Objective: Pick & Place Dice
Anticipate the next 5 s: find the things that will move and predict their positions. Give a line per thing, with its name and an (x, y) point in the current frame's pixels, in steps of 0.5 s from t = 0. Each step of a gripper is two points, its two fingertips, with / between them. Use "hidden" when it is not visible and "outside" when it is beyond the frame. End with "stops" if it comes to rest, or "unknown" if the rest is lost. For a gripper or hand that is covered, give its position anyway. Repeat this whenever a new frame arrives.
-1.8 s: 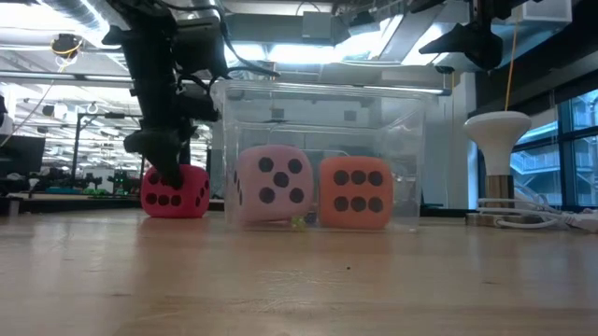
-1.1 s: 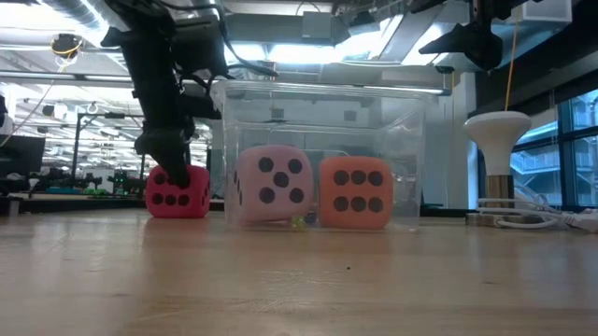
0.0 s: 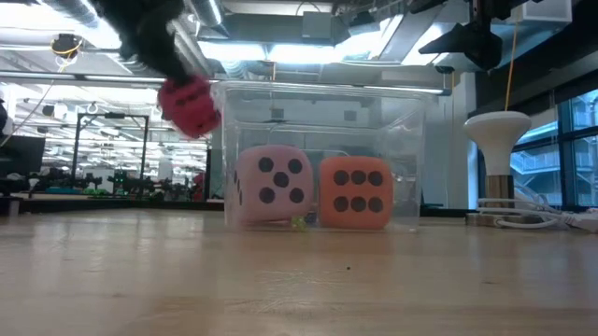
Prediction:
hot pink foam die: (189, 105) (247, 27) (283, 58) (278, 109) (273, 114) (270, 117) (268, 120) (278, 125) (294, 131) (294, 131) (284, 131)
clear plastic bin: (322, 155) (322, 155) (322, 155) (322, 155) (322, 155) (320, 155) (319, 155) (319, 155) (319, 155) (319, 155) (306, 155)
orange foam die: (355, 192) (355, 192) (355, 192) (355, 192) (355, 192) (353, 192) (352, 192) (352, 192) (352, 192) (352, 192) (340, 192)
robot's left gripper: (183, 84)/(184, 83) (227, 6)/(228, 5) (265, 28)/(265, 27) (269, 72)/(269, 72) (265, 78)/(265, 78) (260, 84)/(260, 84) (261, 84)/(262, 82) (270, 76)/(272, 69) (279, 41)/(286, 31) outside outside
robot's right gripper: (412, 13)/(419, 51) (412, 13)/(419, 51) (412, 13)/(419, 51) (412, 13)/(419, 51) (412, 13)/(419, 51) (412, 14)/(419, 51) (412, 14)/(419, 51) (411, 16)/(419, 52) (419, 51)/(431, 72) (427, 75)/(427, 75) (423, 120)/(423, 120)

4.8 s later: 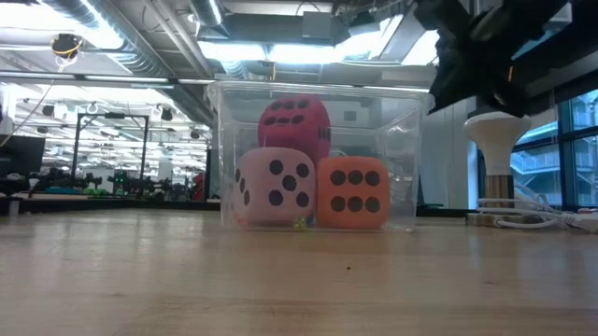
hot pink foam die: (294, 131) (269, 131) (243, 131) (256, 133) (256, 133) (255, 133) (233, 127) (228, 125) stops
clear plastic bin: (319, 155) (286, 154) (254, 153) (254, 153) (254, 153) (252, 153) (220, 146) (212, 144) stops
light pink foam die: (275, 186) (245, 187) (215, 188) (215, 188) (215, 188) (213, 188) (174, 185) (164, 185) stops
orange foam die: (352, 192) (322, 191) (292, 189) (292, 189) (292, 189) (290, 189) (258, 188) (250, 188) stops
robot's right gripper: (423, 111)/(423, 112) (415, 132)/(415, 132) (357, 100)/(357, 100) (327, 84)/(327, 84) (358, 109)/(358, 109) (350, 132)/(350, 132) (334, 113)/(334, 113) (308, 86)/(308, 86) (306, 90)/(307, 91) (284, 129)/(296, 146) (280, 134)/(301, 161)

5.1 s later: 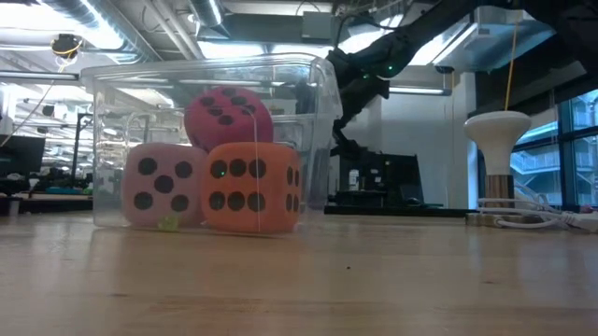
hot pink foam die: (228, 125) (228, 125) (228, 125) (228, 125) (228, 125) (228, 125) (228, 125) (227, 125) (223, 126) (220, 127) (216, 126)
light pink foam die: hidden hidden hidden hidden hidden hidden hidden (272, 88) (267, 78) (263, 68) (264, 79)
robot's right gripper: (281, 137)/(304, 163) (278, 152)/(301, 175) (264, 168)/(284, 188) (260, 177)/(274, 191) (264, 181)/(269, 186) (272, 168)/(275, 171) (284, 118)/(284, 118) (300, 60)/(300, 60) (316, 26)/(316, 26) (311, 43)/(311, 44) (317, 76)/(317, 76)

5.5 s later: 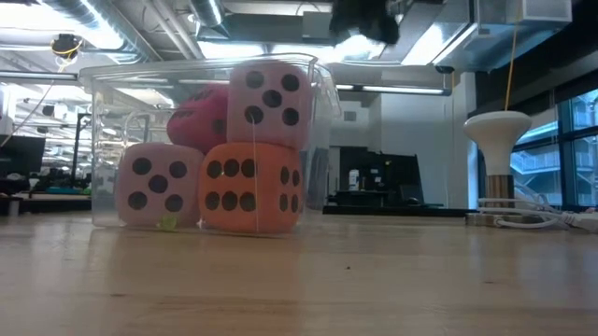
robot's left gripper: outside outside outside (162, 9)/outside (162, 27)/(159, 9) (157, 43)/(152, 26) (155, 47)/(152, 34) (150, 73)/(147, 59) (147, 83)/(143, 70) (155, 91)/(148, 77) (155, 100)/(147, 88)
robot's right gripper: (331, 41)/(331, 41) outside outside (434, 8)/(434, 8) (435, 14)/(434, 16) (433, 17)/(433, 20) (441, 45)/(440, 47) (445, 59)/(444, 61) (443, 68)/(442, 71) (446, 64)/(445, 66) (448, 67)/(447, 70)

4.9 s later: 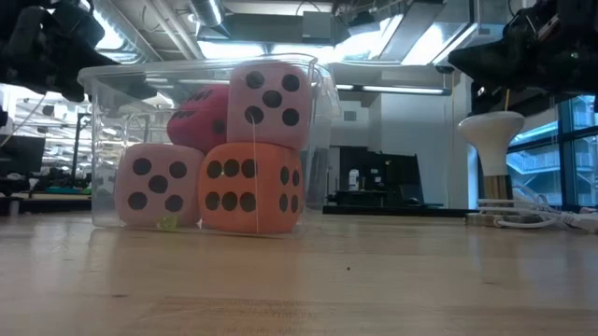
robot's right gripper: (447, 66)/(446, 69) (448, 78)/(446, 79) (459, 68)/(457, 70) (451, 75)/(449, 76) stops

